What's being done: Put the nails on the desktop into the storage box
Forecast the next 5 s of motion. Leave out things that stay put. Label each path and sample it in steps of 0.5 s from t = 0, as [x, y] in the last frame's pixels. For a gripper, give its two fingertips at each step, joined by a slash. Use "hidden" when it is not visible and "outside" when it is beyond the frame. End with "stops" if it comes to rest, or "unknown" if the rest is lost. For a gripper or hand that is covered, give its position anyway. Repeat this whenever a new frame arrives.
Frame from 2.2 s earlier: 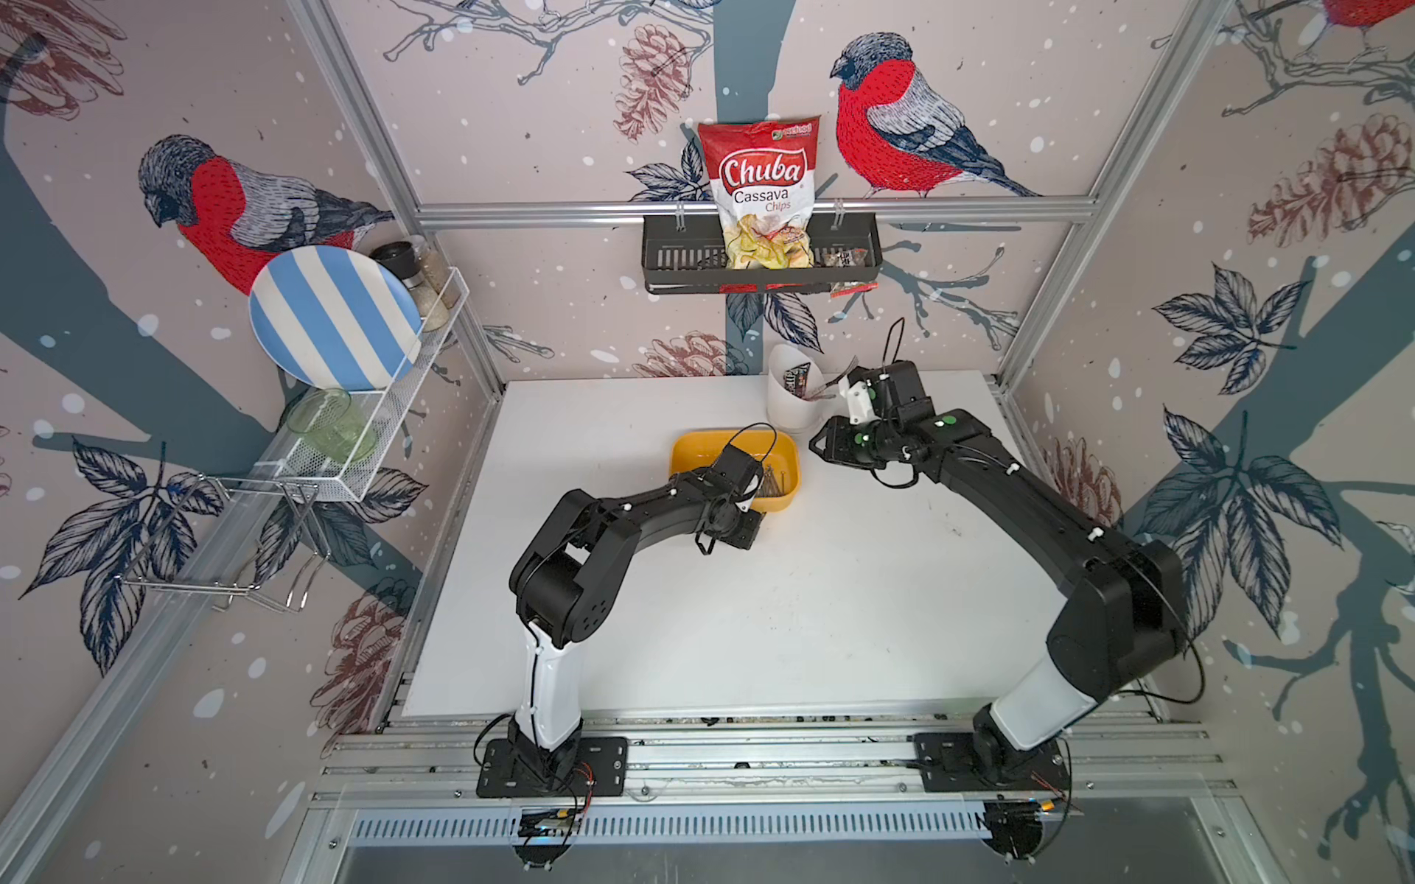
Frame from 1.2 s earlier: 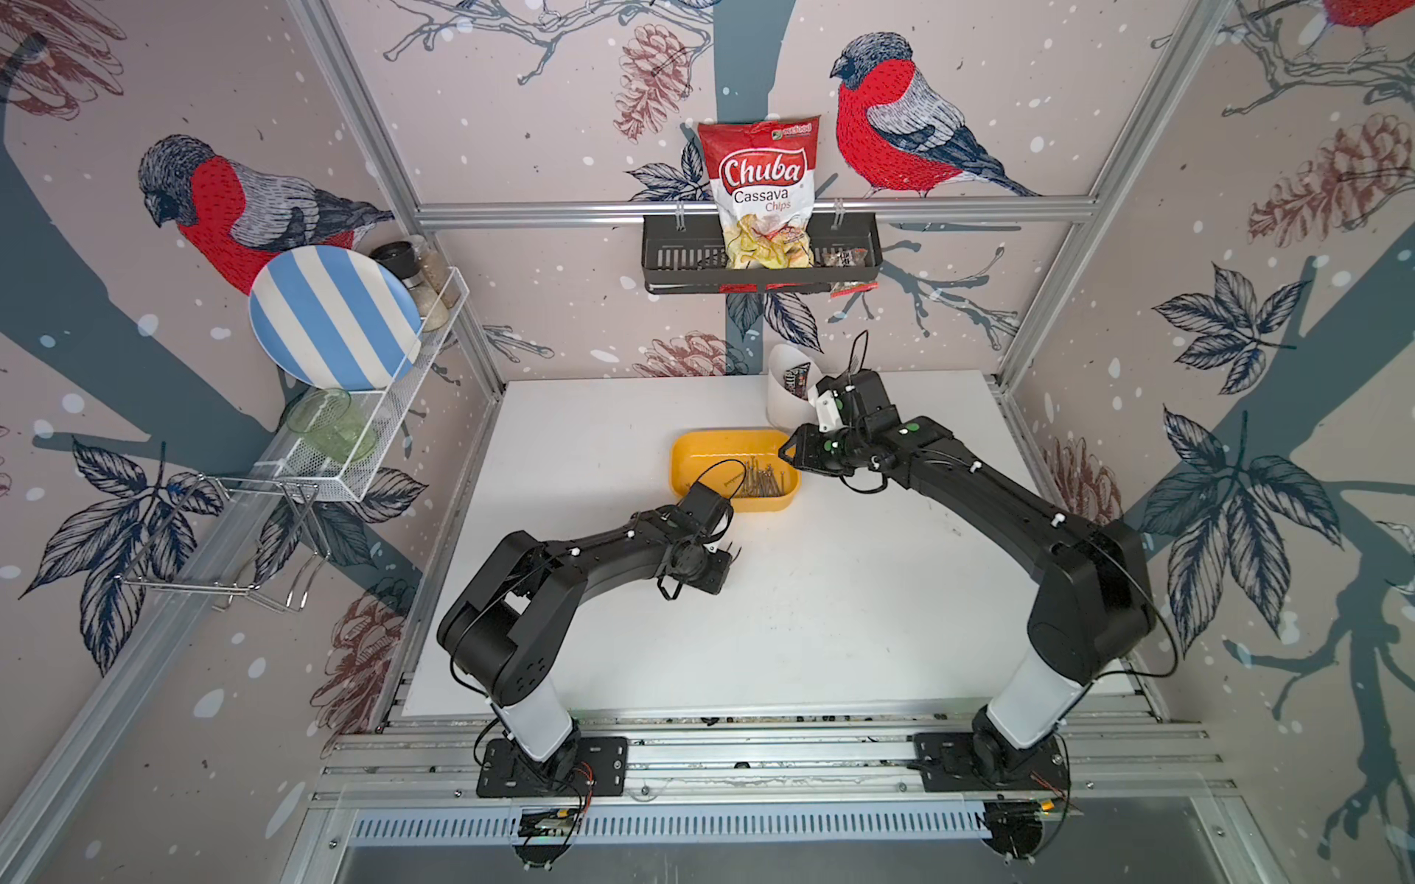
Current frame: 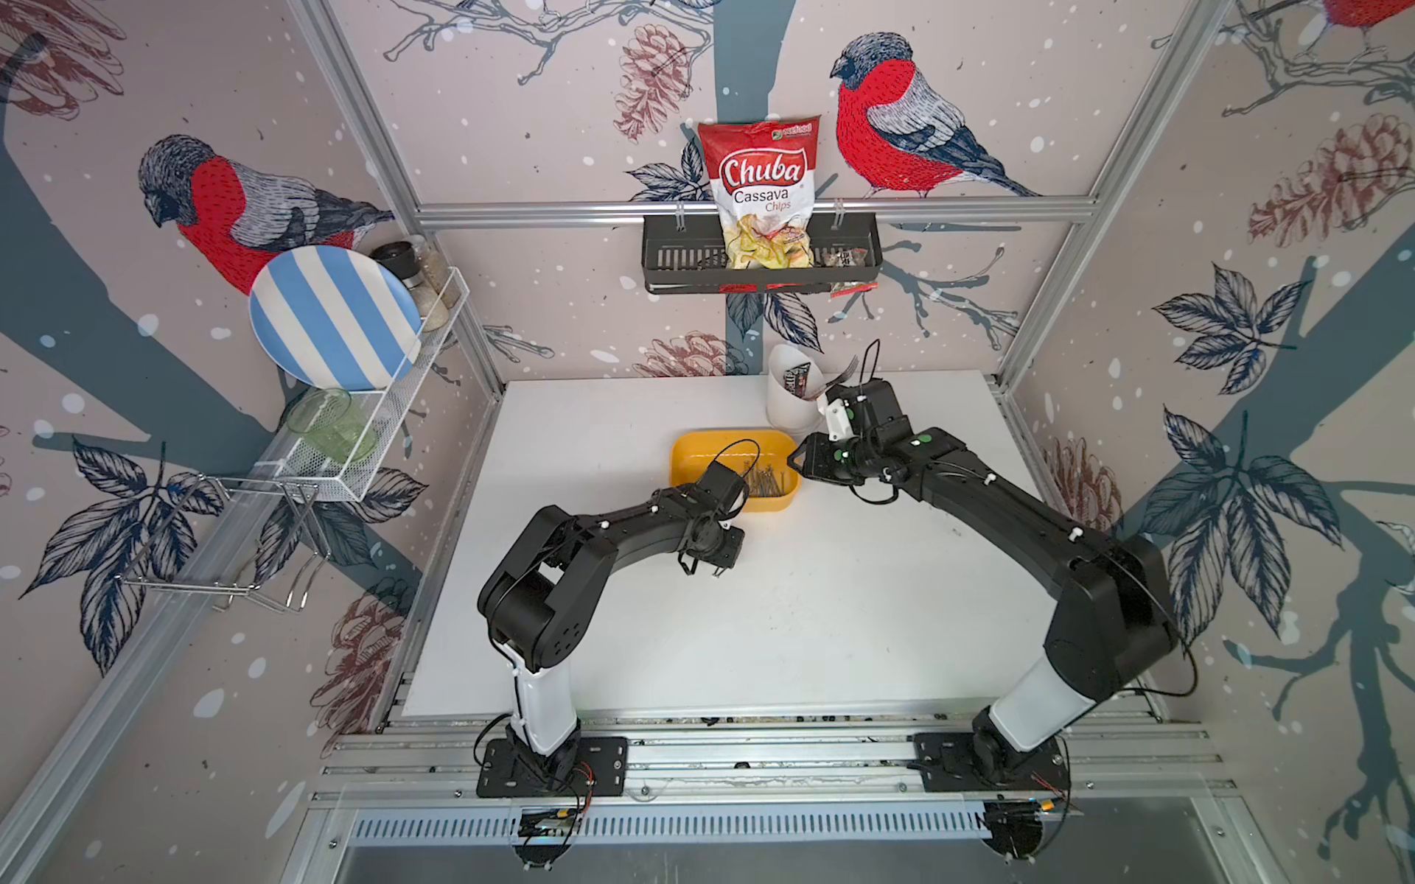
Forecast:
thin dark nail: hidden hidden hidden hidden [696, 517] [720, 472] [738, 472] [748, 476] stops
left gripper: [727, 564]/[738, 546] [725, 570]/[736, 552] [723, 574]/[734, 554] [716, 552]/[724, 538] [702, 523]/[705, 513] [720, 472]/[720, 464] [738, 472]/[738, 462] [749, 476]/[749, 465] [752, 471]/[752, 457] [725, 575]/[734, 555] [727, 579]/[741, 557]
right gripper: [787, 457]/[792, 466] [785, 457]/[789, 466] [785, 459]/[789, 468] [783, 457]/[787, 466] [779, 457]/[783, 464] [779, 457]/[784, 465] [774, 458]/[781, 467] [775, 462]/[781, 470] [776, 464]/[781, 471] [761, 495]/[767, 506] [763, 504]/[767, 513]

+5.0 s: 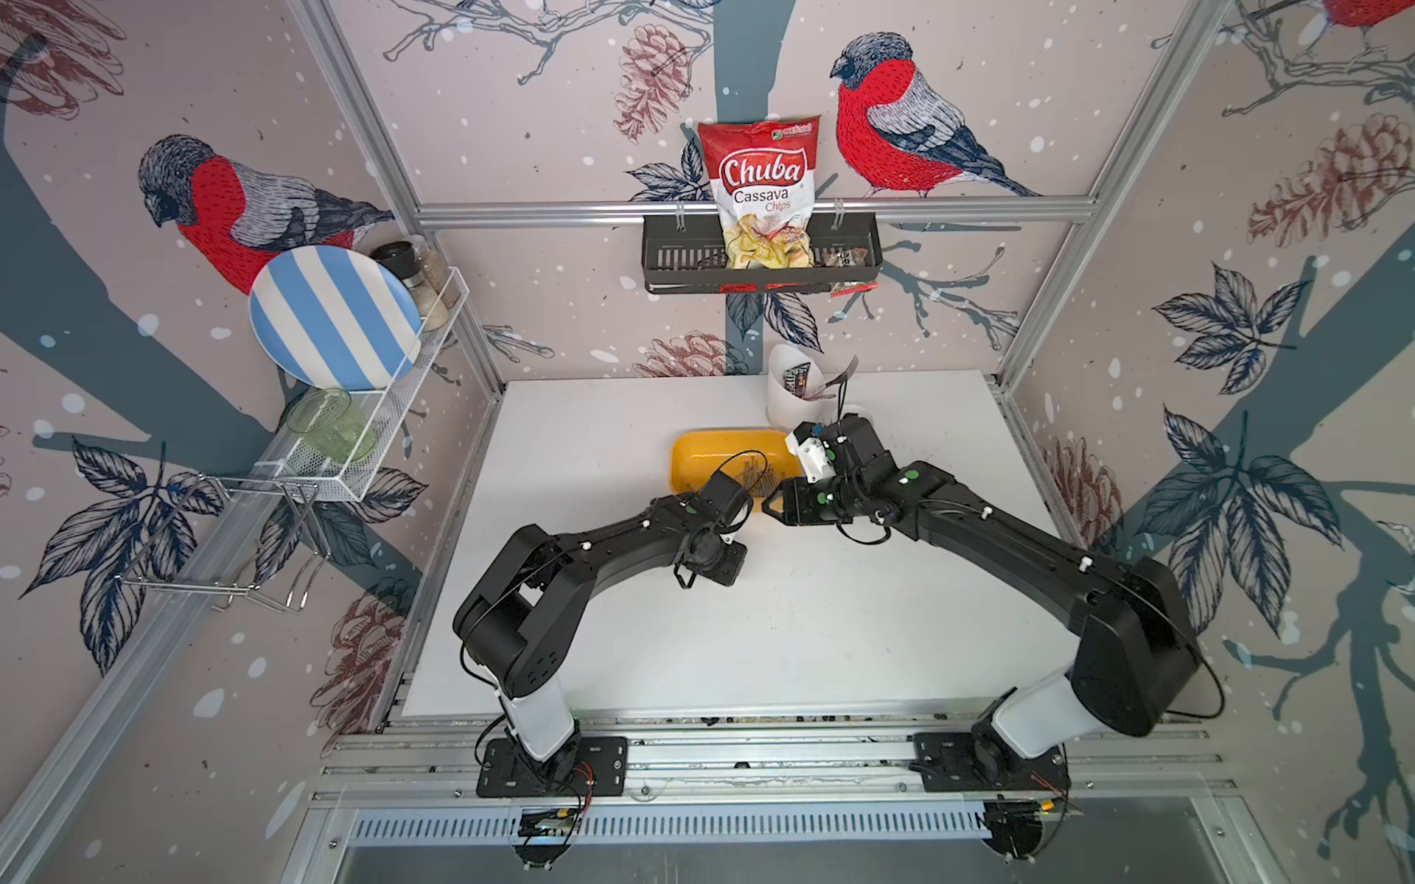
bent dark nail: hidden hidden hidden hidden hidden hidden [732, 524] [740, 496] [755, 471] stops
left gripper: [727, 579]/[741, 557] [730, 579]/[743, 557] [731, 578]/[743, 556] [734, 575]/[744, 555] [737, 572]/[745, 553] [737, 559]/[743, 543] [735, 532]/[737, 518] [742, 498]/[744, 486] [758, 473]/[758, 462] stops
right gripper: [763, 504]/[767, 513] [771, 497]/[776, 507] [780, 489]/[785, 501] [777, 483]/[786, 499] [775, 478]/[787, 496] [773, 483]/[791, 509] [772, 504]/[801, 545] [774, 505]/[804, 549] [787, 486]/[814, 530] [791, 471]/[818, 515] [793, 458]/[821, 502]

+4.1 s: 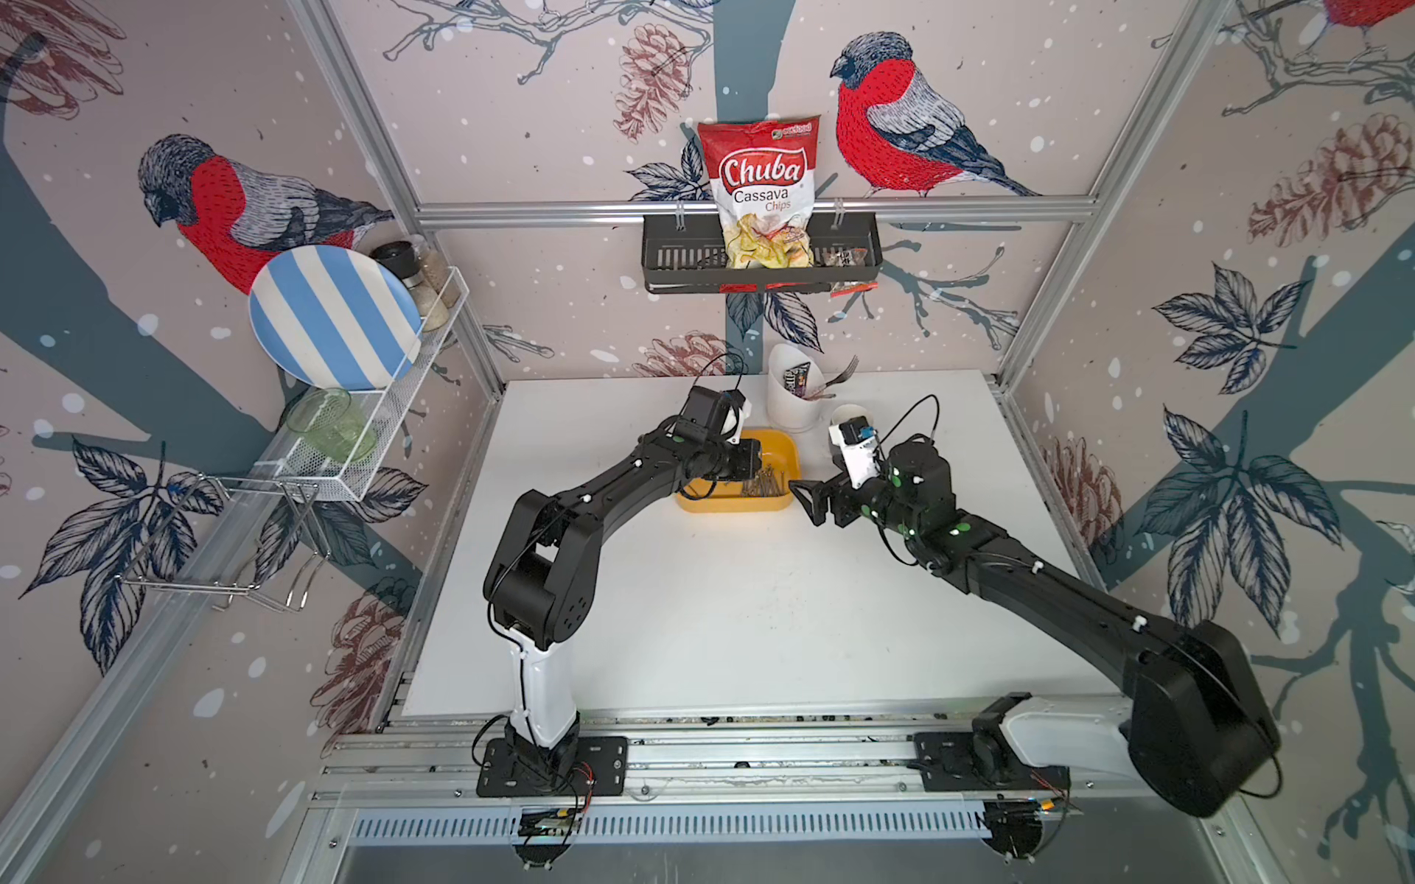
left gripper: [761, 469]/[761, 457] [761, 474]/[761, 463] [761, 479]/[761, 468] [761, 484]/[761, 473] [731, 480]/[734, 463] [675, 497]/[669, 475] [615, 514]/[584, 512] [575, 525]/[531, 536] [568, 520]/[528, 529] [571, 503]/[533, 511] [586, 488]/[547, 495]
right gripper: [789, 482]/[816, 526] [792, 469]/[819, 513] [794, 455]/[822, 499] [796, 442]/[825, 486] [804, 433]/[831, 480] [873, 426]/[886, 474] [927, 464]/[924, 505] [957, 483]/[943, 522] [944, 483]/[932, 524] stops

